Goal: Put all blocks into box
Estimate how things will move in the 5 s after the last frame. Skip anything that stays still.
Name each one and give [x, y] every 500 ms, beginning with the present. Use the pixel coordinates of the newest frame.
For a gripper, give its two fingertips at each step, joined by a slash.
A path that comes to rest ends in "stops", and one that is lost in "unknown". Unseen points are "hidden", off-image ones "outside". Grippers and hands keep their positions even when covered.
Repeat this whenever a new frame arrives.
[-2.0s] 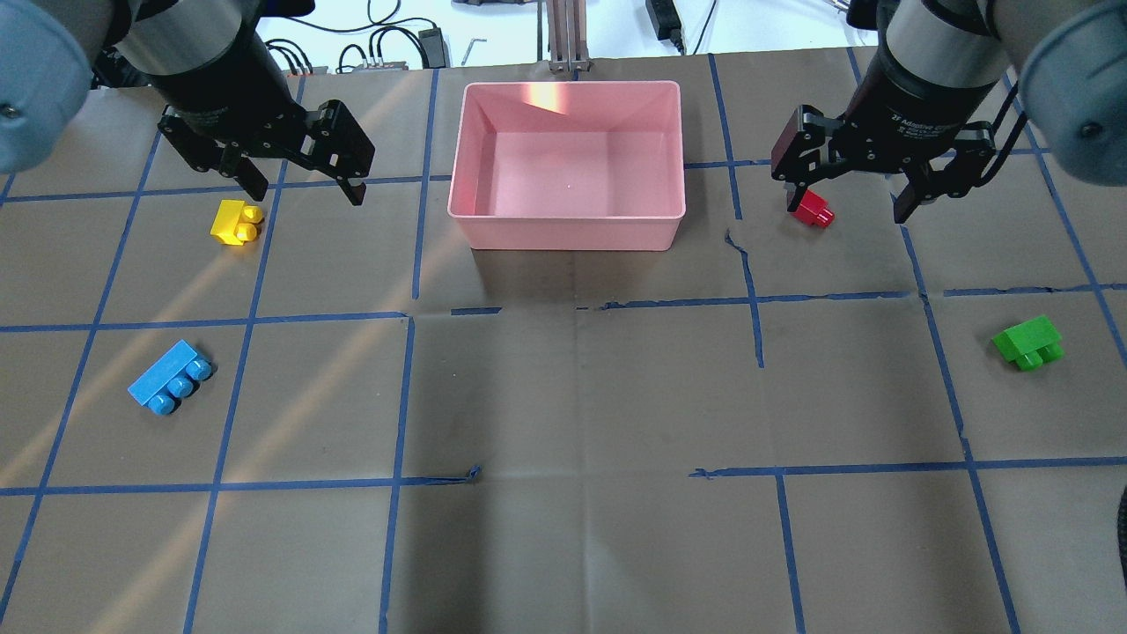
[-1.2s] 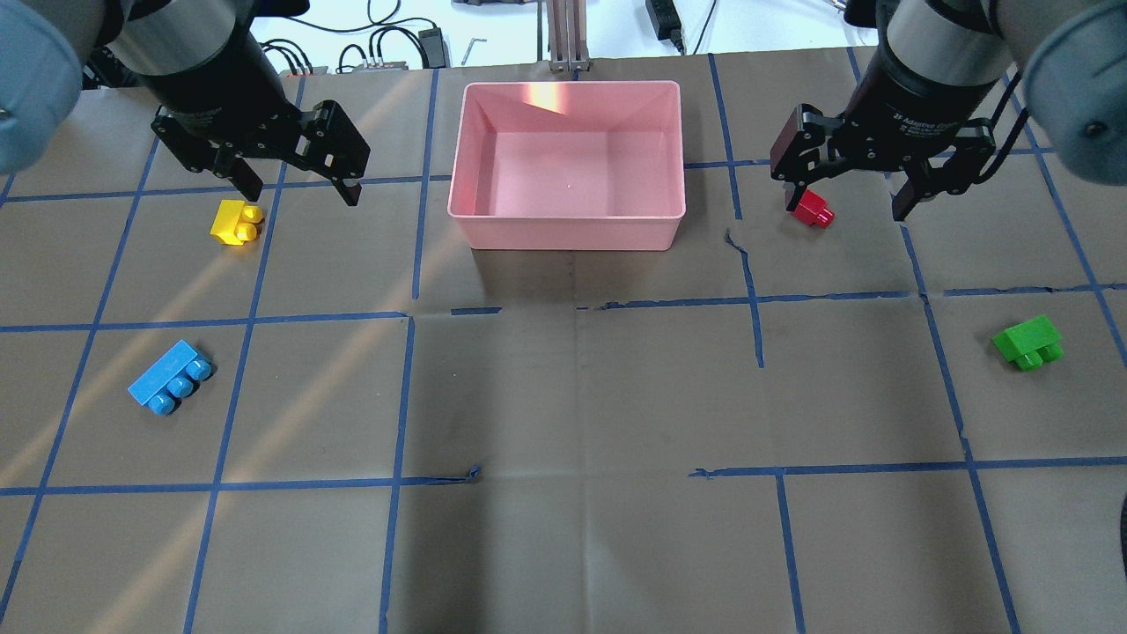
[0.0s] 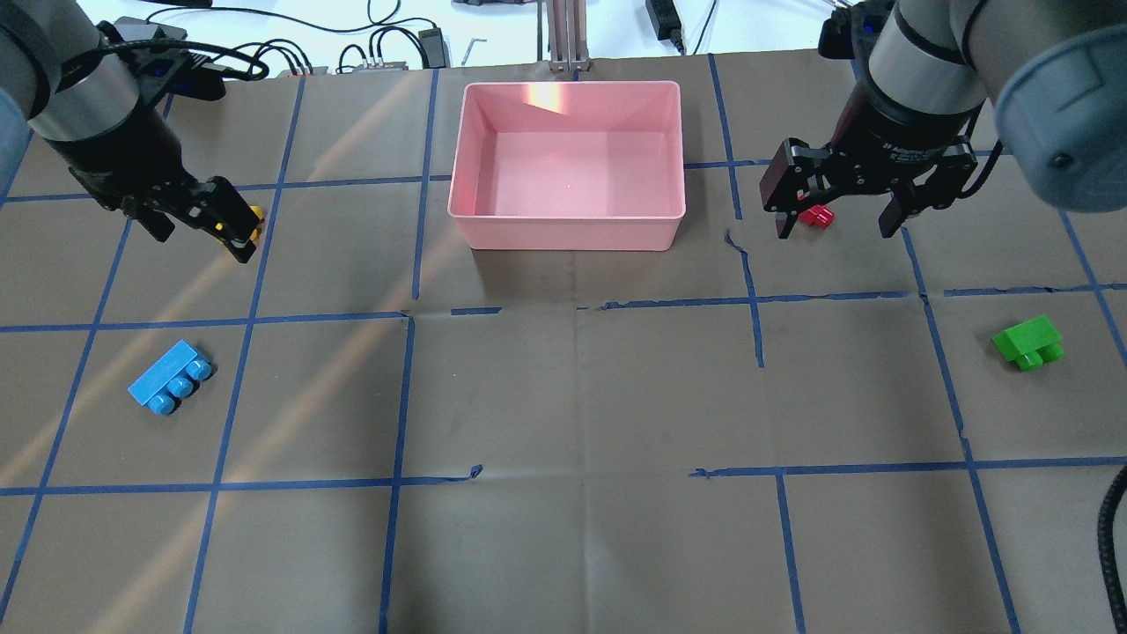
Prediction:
blue block: [171, 377] [171, 377] [171, 377] [171, 377] [171, 377] [171, 377] [167, 372] [162, 363] [176, 266] [257, 174] [396, 147]
robot's left gripper: [177, 240]/[252, 258] [126, 284]/[181, 310] [130, 336]/[175, 367] [150, 372]/[192, 401] [152, 375]/[192, 404] [154, 374]/[192, 403] [160, 377]/[192, 401] [158, 366]/[185, 387] [173, 270]/[197, 295] [249, 182]/[269, 211] [399, 143]/[412, 176]
robot's right gripper: [783, 231]/[877, 231] [820, 250]/[904, 232] [951, 248]/[1026, 228] [1063, 265]/outside [1054, 301]/[1119, 278] [1041, 333]/[1100, 311] [1026, 346]/[1081, 323] [1016, 354]/[1068, 331] [1007, 362]/[1058, 339] stops

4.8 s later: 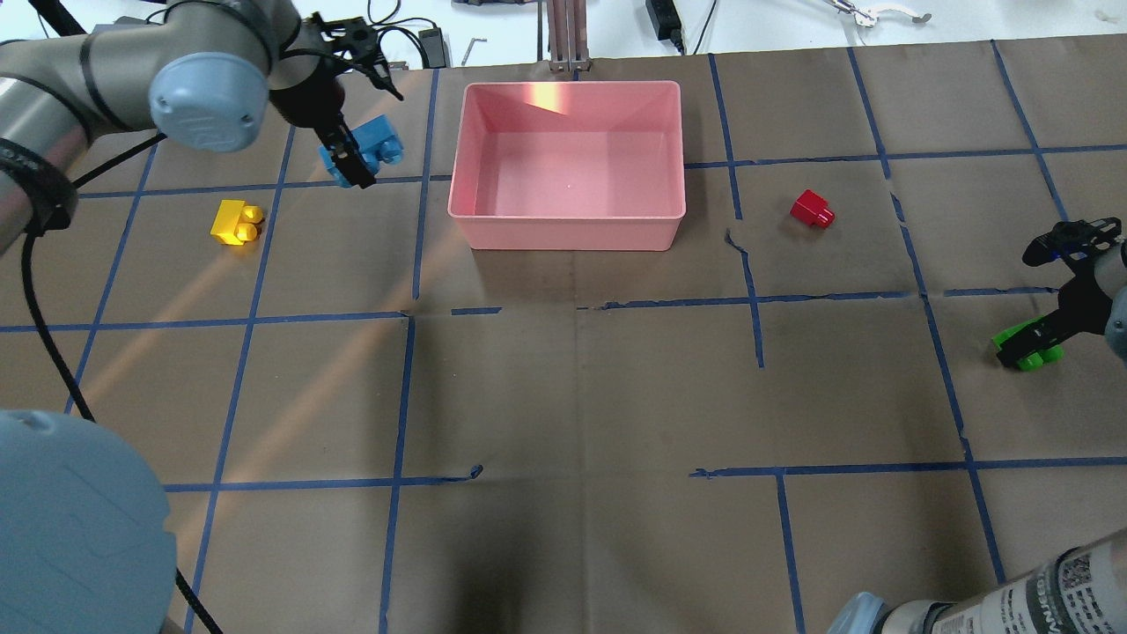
blue block: [361, 150] [465, 143] [515, 177] [532, 208] stops
green block: [1028, 342] [1028, 342] [1040, 334] [1060, 313] [1041, 250] [953, 208] [733, 167] [695, 178] [657, 188] [630, 197] [624, 204]
robot's left gripper: [347, 154]/[363, 185] [473, 145]/[482, 178] [515, 174]/[520, 205] [522, 181]/[526, 217] [470, 139]/[480, 187] [341, 111]/[363, 156] [239, 161]/[272, 193] [212, 192]/[253, 212] [210, 215]/[252, 228] [211, 223]/[254, 236] [223, 230]/[252, 239]
robot's right gripper: [1005, 359]/[1054, 338] [1011, 355]/[1051, 338] [1016, 350]/[1056, 333] [1036, 323]/[1080, 307] [1011, 261]/[1061, 249] [877, 205]/[931, 197] [706, 175]/[759, 172] [628, 180]/[676, 176] [619, 195]/[663, 192] [605, 206]/[650, 204] [597, 191]/[657, 190]

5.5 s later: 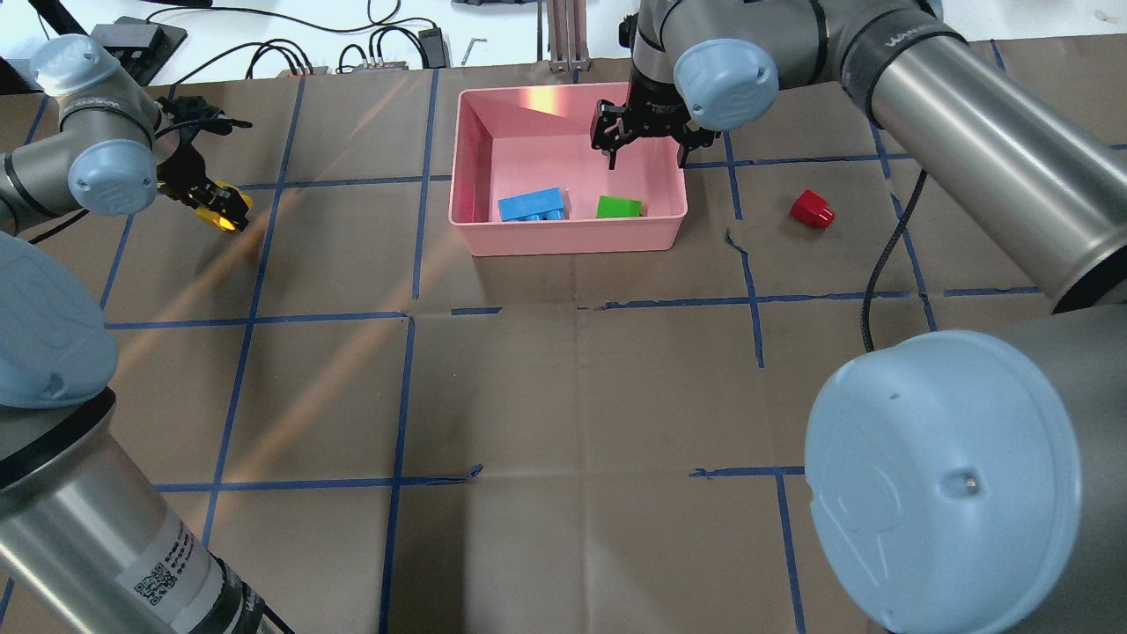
yellow block: [224, 206] [328, 164] [439, 150] [537, 187] [576, 220] stops
red block: [812, 210] [812, 210] [812, 210] [812, 210] [814, 211] [814, 211] [815, 211] [815, 181] [795, 160] [697, 136] [632, 146]
robot's left gripper: [214, 204]/[245, 215] [299, 149]/[328, 168] [446, 156]/[469, 183] [521, 189]/[537, 217] [522, 167]/[548, 211] [442, 124]/[476, 165] [351, 114]/[397, 157] [288, 137]/[360, 167] [261, 196]/[351, 198] [254, 225]/[348, 213] [254, 224]/[348, 211]
robot's right gripper: [644, 150]/[708, 148] [758, 131]/[817, 116] [826, 151]/[869, 121] [814, 194]/[852, 161] [800, 223]/[836, 191] [797, 225]/[828, 198] [802, 217]/[819, 202] [807, 190]/[822, 178] [743, 156]/[764, 146] [652, 136]/[675, 133] [609, 151]/[631, 150]

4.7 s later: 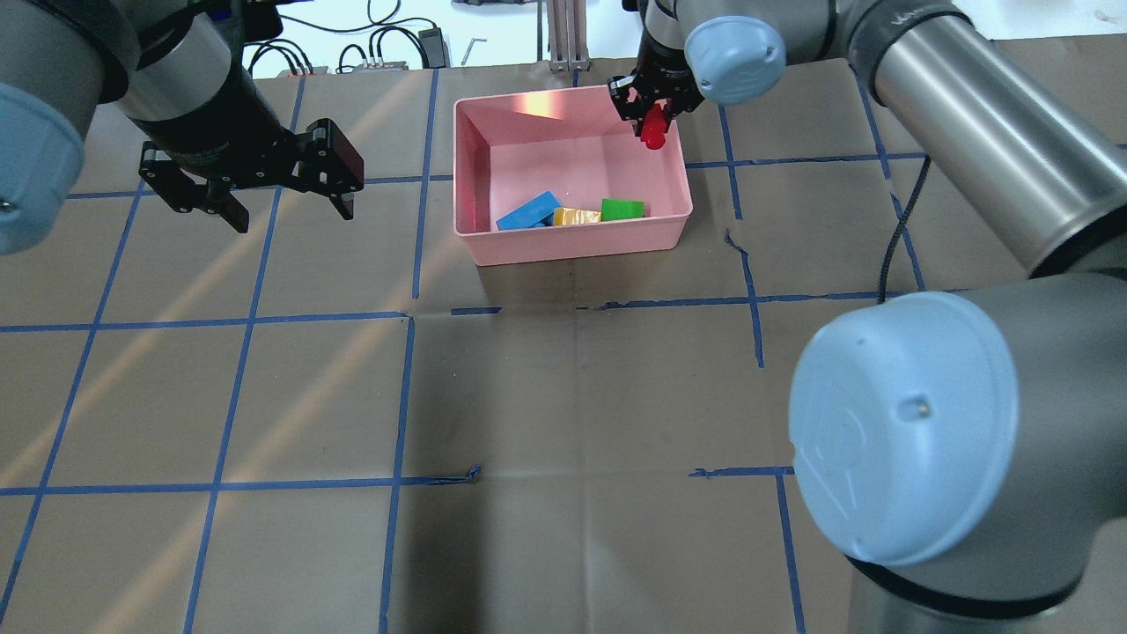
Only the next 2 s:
red block: [653, 127] [622, 155] [628, 168] stops
robot's right gripper: [628, 135]/[651, 133] [607, 155]/[633, 154] [607, 138]/[668, 137] [689, 149]/[762, 145] [765, 227]/[851, 222]

